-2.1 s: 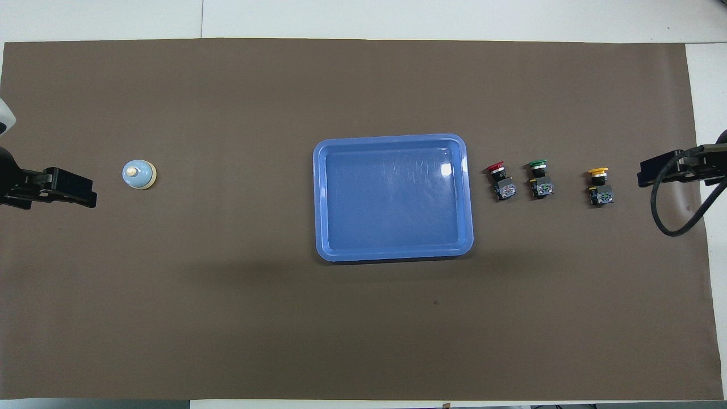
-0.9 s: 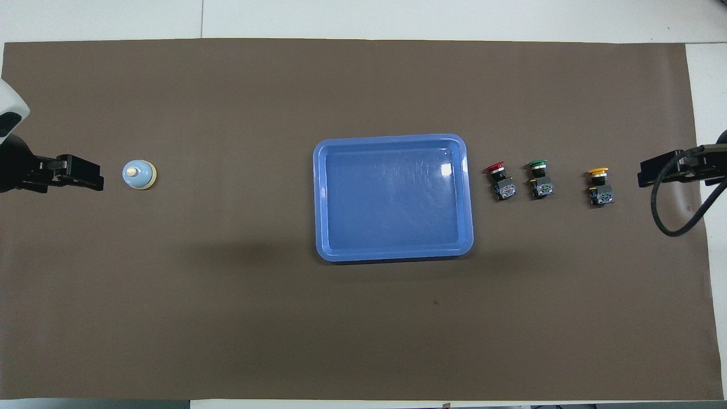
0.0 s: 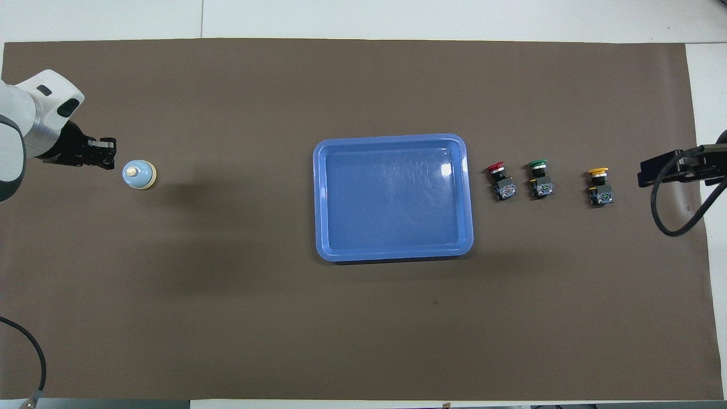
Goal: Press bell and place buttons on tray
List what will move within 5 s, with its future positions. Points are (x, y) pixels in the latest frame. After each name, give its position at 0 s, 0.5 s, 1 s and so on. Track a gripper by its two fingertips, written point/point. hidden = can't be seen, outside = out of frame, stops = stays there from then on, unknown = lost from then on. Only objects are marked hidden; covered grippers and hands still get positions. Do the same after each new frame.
robot's left gripper: (101, 161)/(101, 161) (118, 169)/(117, 169) (123, 170)/(122, 170) (114, 169)/(97, 171) (107, 198)/(50, 201) (88, 202)/(26, 204) stops

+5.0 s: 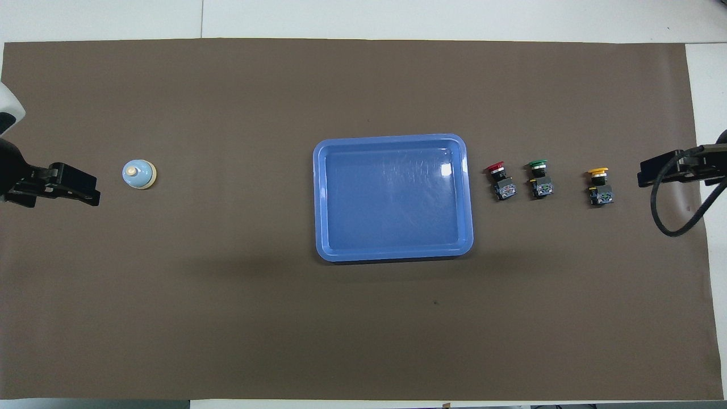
red push button: (501, 181) (501, 181) (501, 181) (501, 181) (501, 181) (501, 181) (501, 181) (501, 180) (497, 172) (486, 153) hidden
robot's right gripper: (707, 177)/(644, 179) (707, 177)/(644, 179) (703, 178)/(640, 182) (614, 160)/(562, 165) (544, 165)/(501, 171) (534, 174)/(494, 181) (528, 183)/(490, 189) (520, 187)/(491, 193) (515, 183)/(498, 186) (480, 164)/(461, 168) (391, 184)/(373, 184)

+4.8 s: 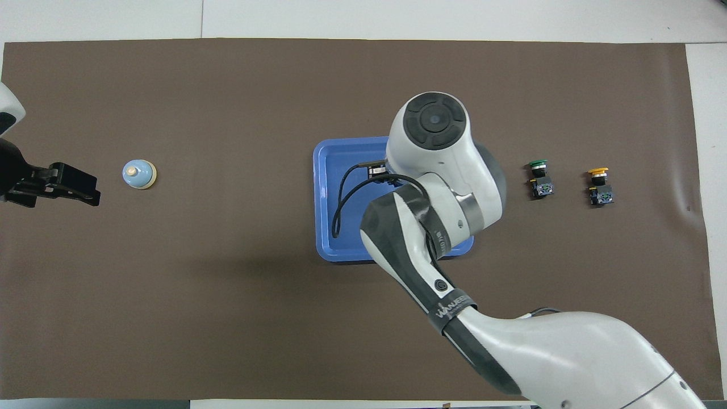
robot's right gripper: (415, 177)/(396, 179) (377, 187)/(359, 186) (368, 199)/(351, 199) (361, 208)/(344, 207) (376, 202)/(339, 199) (464, 156)/(421, 156) (550, 159)/(509, 161) (553, 177)/(515, 181) (556, 180)/(522, 184) (547, 178)/(525, 181) (541, 177)/(523, 180)

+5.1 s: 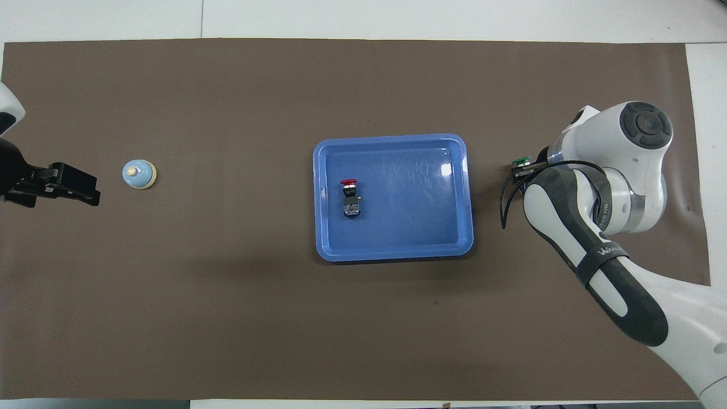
green push button: (525, 177) hidden hidden (390, 186) hidden (390, 190) stops
robot's right gripper: (534, 175)/(517, 178) (474, 174)/(454, 175) (396, 193)/(377, 192) (400, 186)/(382, 184) (402, 192)/(378, 189) (446, 169)/(402, 168) (584, 156)/(540, 161) (619, 170)/(579, 179) (623, 188)/(584, 194) (614, 187)/(586, 193) (606, 186)/(590, 191)

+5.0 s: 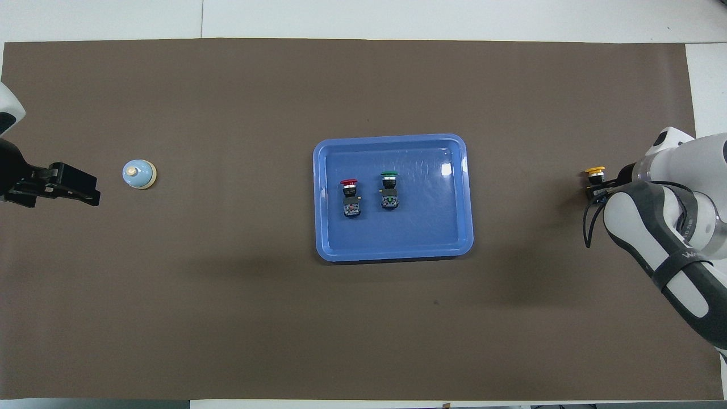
yellow push button: (596, 185) (533, 161) (437, 180) (431, 185) stops
robot's right gripper: (607, 187)/(590, 192) (538, 162)/(520, 167) (445, 183)/(427, 184) (440, 188)/(423, 189) (447, 190)/(415, 192) (513, 182)/(467, 182) (581, 190)/(528, 193) (615, 198)/(560, 204) (661, 195)/(607, 203) (673, 192)/(616, 200) (675, 191)/(617, 198)

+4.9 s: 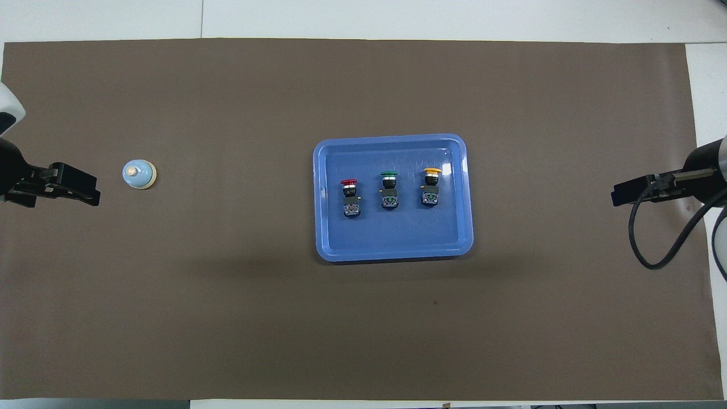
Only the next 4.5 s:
robot's left gripper: (86, 198)/(23, 201) (86, 198)/(23, 201) (86, 198)/(23, 201) (86, 198)/(23, 201) (86, 198)/(23, 201) (86, 198)/(23, 201) (86, 198)/(23, 201) (85, 197)/(25, 202) (77, 199)/(63, 201) (108, 171)/(108, 171)
robot's right gripper: (675, 190)/(617, 198) (678, 191)/(620, 198) (688, 189)/(627, 192) stops

